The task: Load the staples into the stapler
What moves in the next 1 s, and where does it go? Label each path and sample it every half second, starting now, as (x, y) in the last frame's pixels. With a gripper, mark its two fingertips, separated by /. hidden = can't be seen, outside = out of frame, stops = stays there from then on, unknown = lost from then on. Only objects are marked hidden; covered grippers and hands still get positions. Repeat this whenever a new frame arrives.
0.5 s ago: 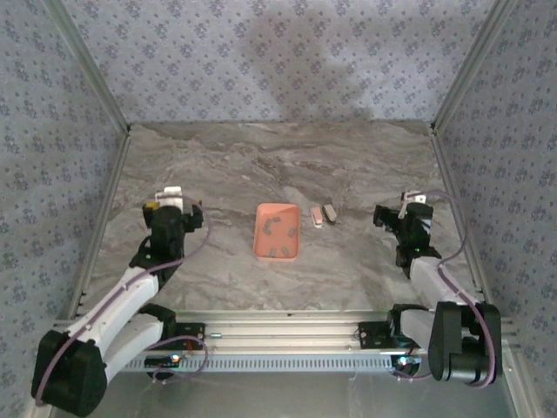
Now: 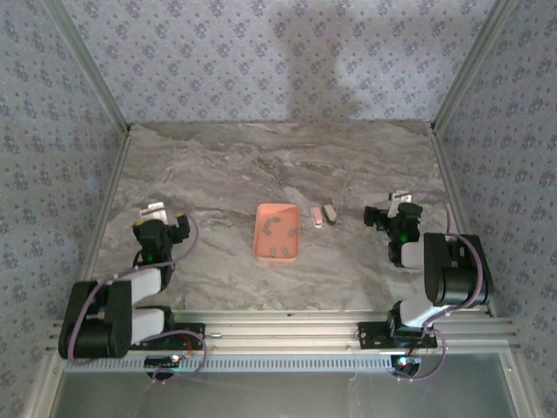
robot's left gripper: (147, 221)/(178, 214) (152, 203)/(181, 197) (155, 203)/(184, 198)

